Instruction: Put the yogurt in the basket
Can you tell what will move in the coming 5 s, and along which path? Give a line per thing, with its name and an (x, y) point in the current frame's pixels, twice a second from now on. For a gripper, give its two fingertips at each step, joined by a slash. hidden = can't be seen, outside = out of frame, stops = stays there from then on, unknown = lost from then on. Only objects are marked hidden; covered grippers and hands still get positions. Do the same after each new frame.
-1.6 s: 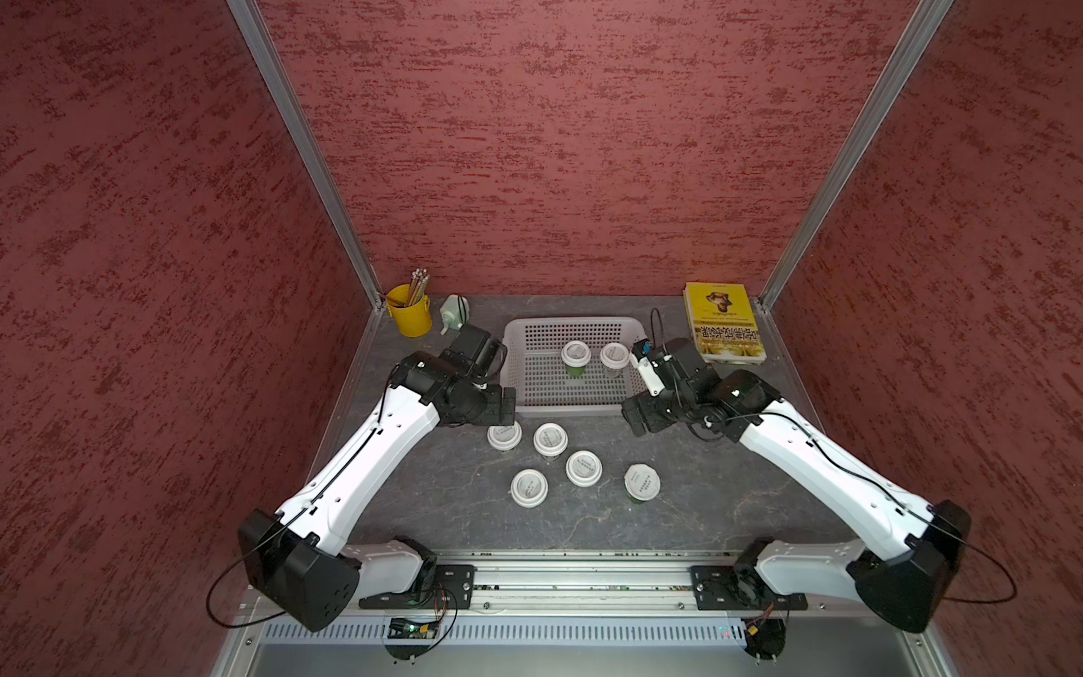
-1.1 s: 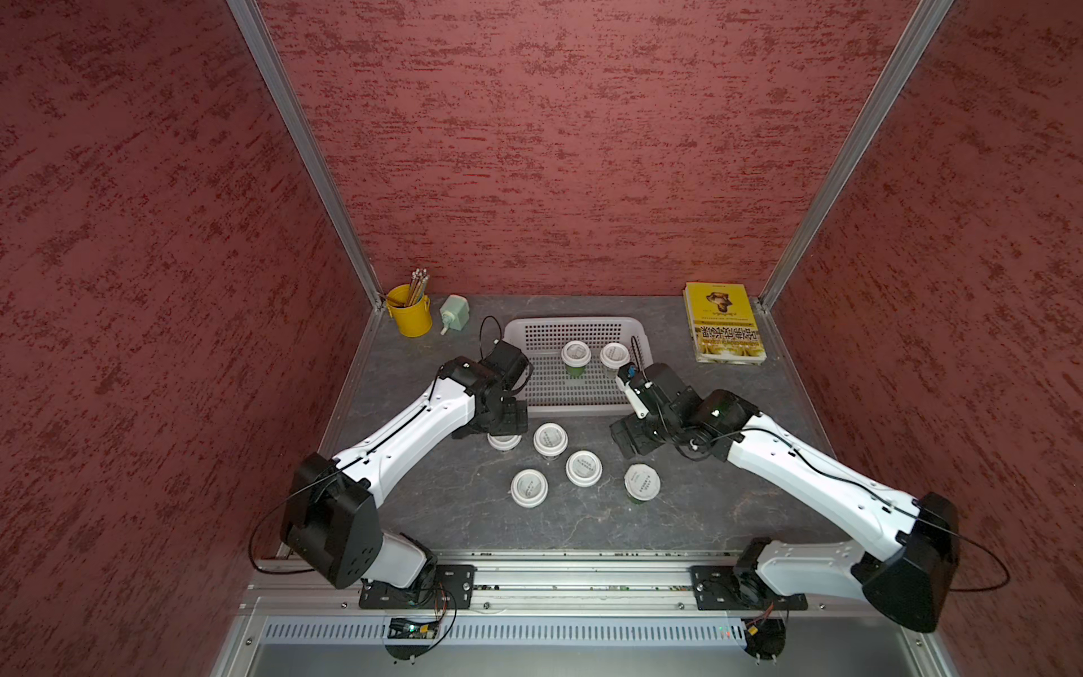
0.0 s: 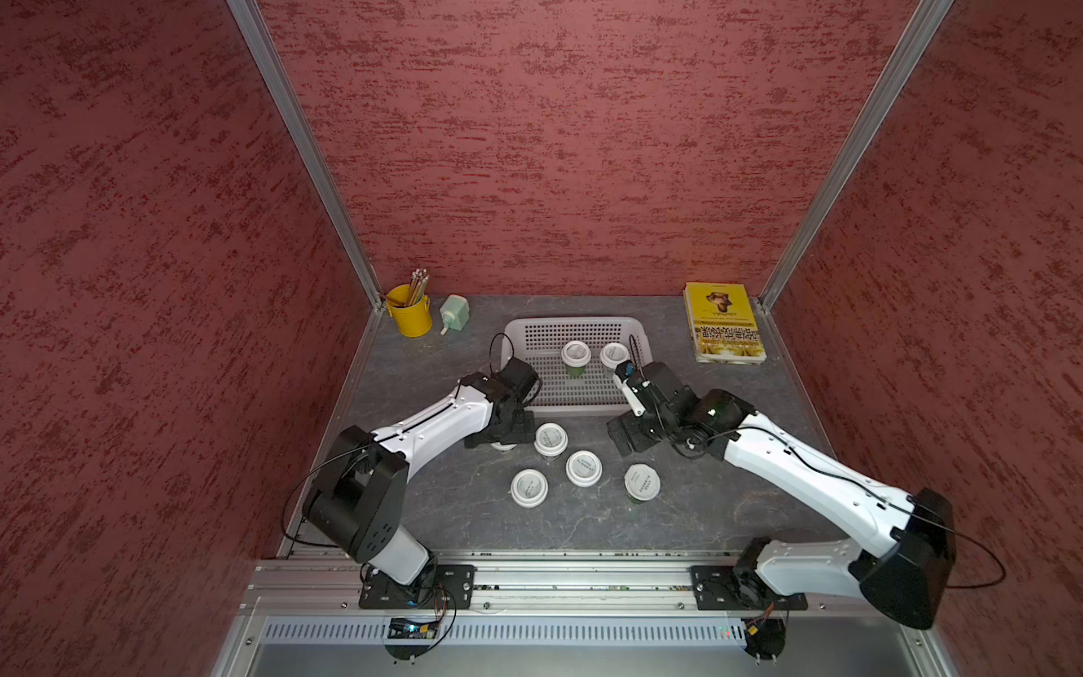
white yogurt cup: (504, 435) (503, 435) (502, 435) (498, 437) hidden hidden hidden (536, 350) stops
robot's left gripper: (481, 440)/(523, 436) (485, 439)/(521, 437) (487, 439)/(519, 437) (480, 439)/(514, 436) (477, 423)/(513, 422) (509, 370)/(543, 372) (515, 341)/(545, 343) (523, 349)/(552, 351) stops
robot's right gripper: (610, 433)/(648, 412) (609, 433)/(648, 412) (609, 433)/(648, 412) (609, 433)/(648, 412) (605, 433)/(642, 410) (598, 427)/(630, 399) stops

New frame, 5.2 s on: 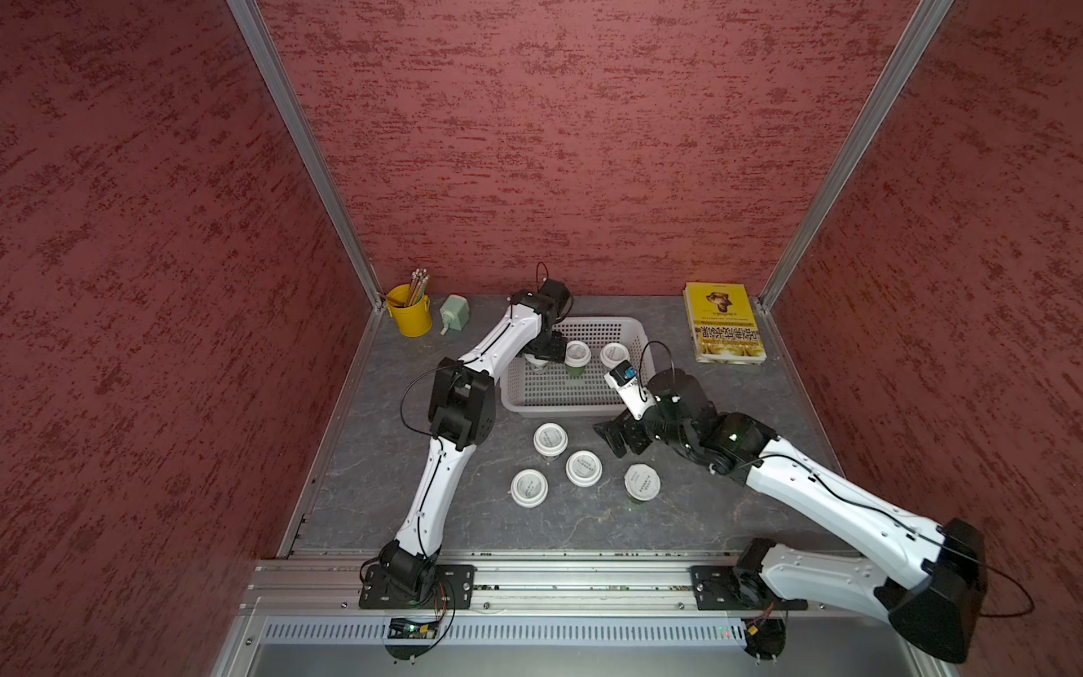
white yogurt cup: (528, 487) (528, 487) (528, 487) (528, 487) (528, 487) (528, 487) (528, 487) (527, 487) (525, 487) (522, 485) (518, 465)
robot's left gripper: (523, 354)/(555, 359) (520, 342)/(557, 349) (507, 311)/(553, 319) (509, 420)/(556, 434) (512, 467)/(559, 478) (511, 479)/(556, 489) (505, 486)/(550, 494) (507, 489)/(547, 495) (511, 488)/(544, 493) (507, 488)/(541, 493) (504, 471)/(540, 476)
robot's right gripper: (595, 428)/(627, 398) (594, 428)/(626, 399) (600, 436)/(631, 405) (618, 458)/(650, 427) (618, 477)/(648, 446) stops

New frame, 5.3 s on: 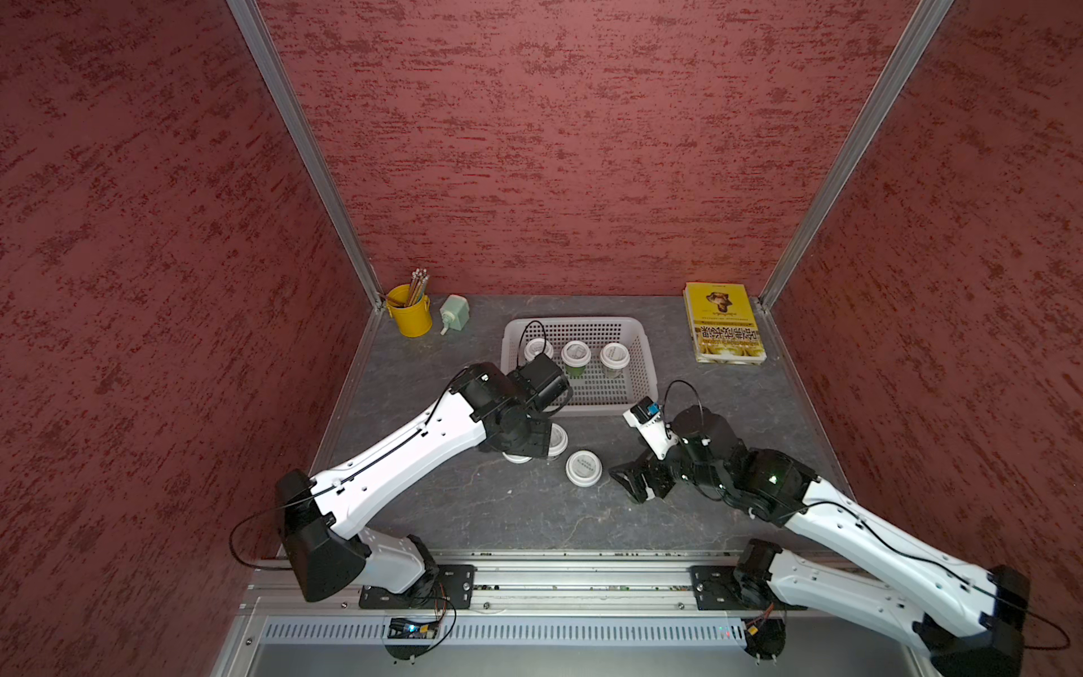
white yogurt cup: (516, 445) (526, 402) (534, 378) (536, 379) (537, 384) (536, 387) (536, 387) (536, 386) (536, 386) hidden hidden
robot's left gripper: (503, 443)/(539, 447) (508, 394)/(543, 400) (520, 370)/(550, 378) (524, 377)/(553, 384) (525, 380)/(553, 388) (523, 386)/(551, 393) (519, 383)/(553, 392) (524, 348)/(564, 360) (521, 386)/(567, 395) (526, 426)/(572, 427) (530, 434)/(573, 430)

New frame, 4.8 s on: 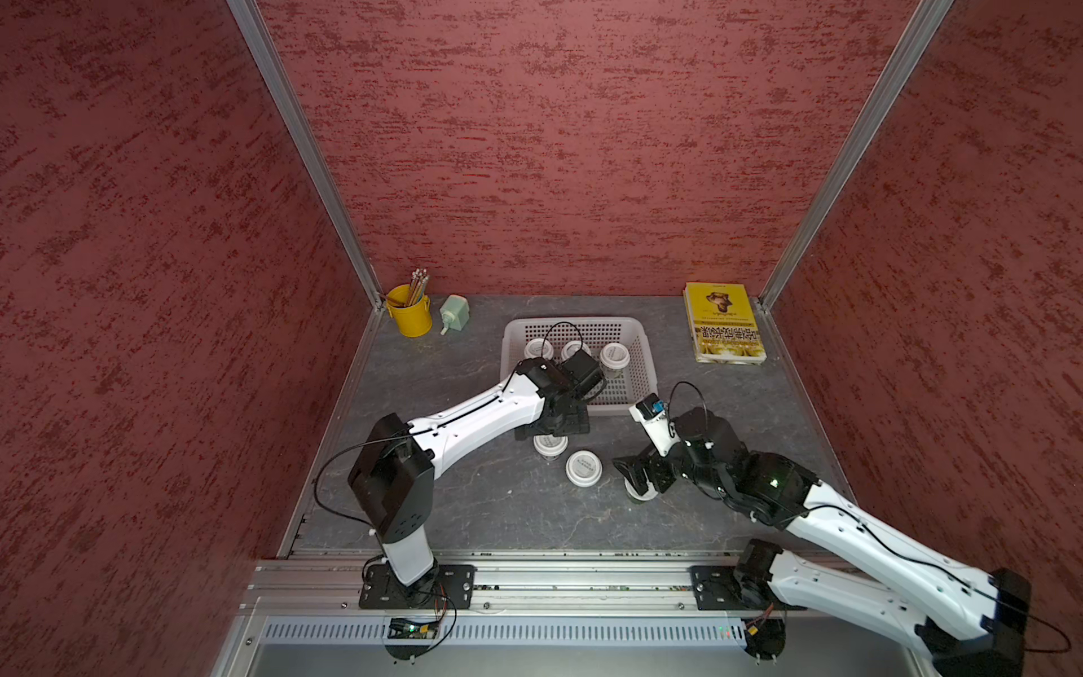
white yogurt cup: (550, 440) (550, 440) (550, 440) (550, 440) (549, 438) (550, 432) (557, 410) (563, 374) (569, 375) (572, 381) (573, 384)
robot's left gripper: (530, 430)/(574, 427) (531, 438)/(573, 433) (530, 449)/(570, 443) (535, 448)/(567, 444) (535, 448)/(566, 444) (534, 437)/(566, 433) (543, 415)/(578, 412) (547, 374)/(579, 373) (564, 372)/(594, 374) (559, 381)/(588, 385) (559, 385)/(588, 388)

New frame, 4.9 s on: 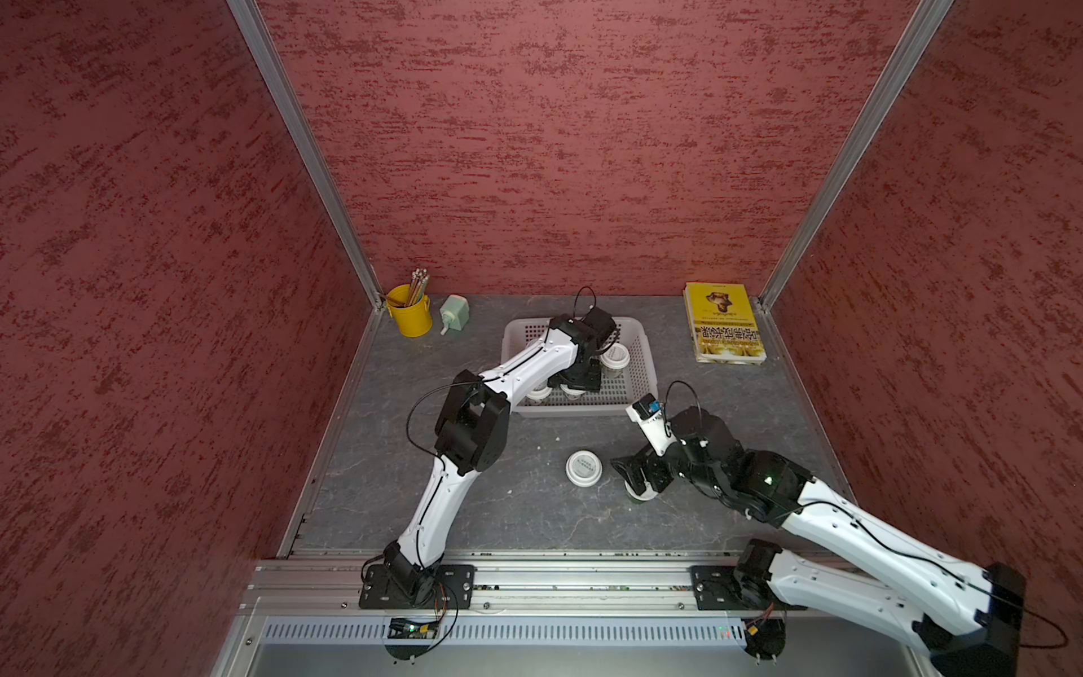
robot's left gripper: (560, 384)/(588, 387) (558, 388)/(586, 391) (555, 387)/(589, 391) (556, 380)/(591, 384) (556, 361)/(592, 366) (557, 337)/(600, 345) (496, 379)/(545, 387) (518, 432)/(554, 462) (540, 446)/(568, 486) (536, 454)/(560, 498) (517, 448)/(546, 488)
robot's right gripper: (611, 463)/(643, 434) (611, 464)/(643, 434) (611, 464)/(642, 434) (611, 464)/(642, 434) (610, 464)/(642, 435) (607, 466)/(639, 437) (587, 474)/(617, 444) (575, 479)/(605, 450) stops

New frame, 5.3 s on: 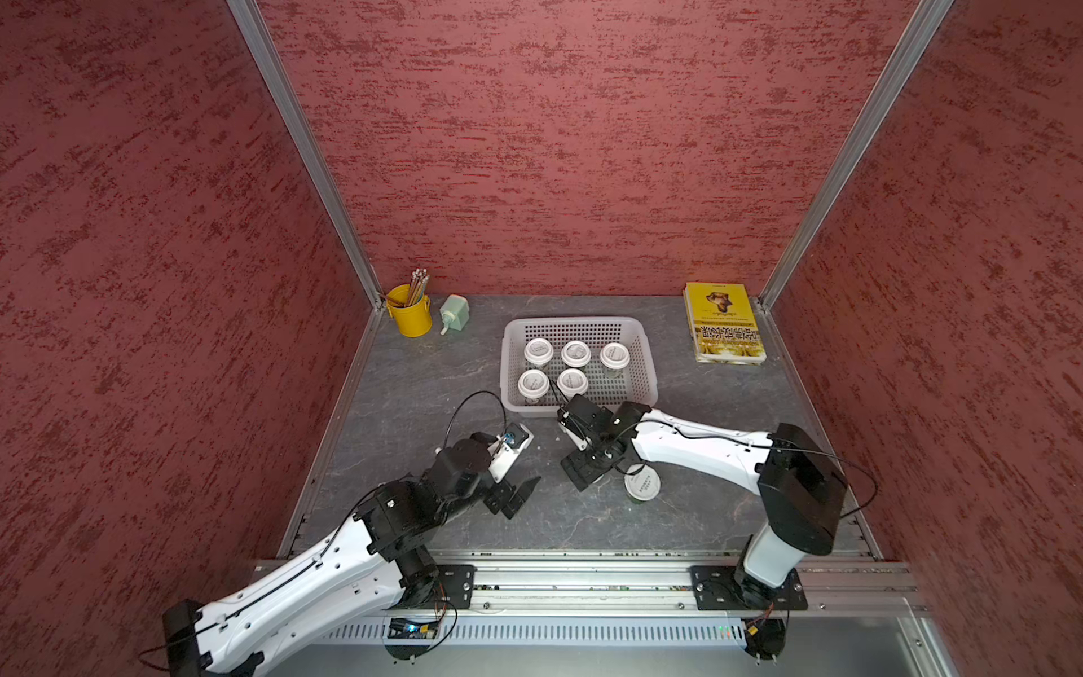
robot's right gripper: (572, 478)/(601, 455) (574, 476)/(599, 457) (570, 460)/(596, 442) (580, 428)/(607, 411) (600, 380)/(627, 365) (600, 383)/(625, 370) (594, 381)/(618, 369) (596, 389)/(619, 378) stops

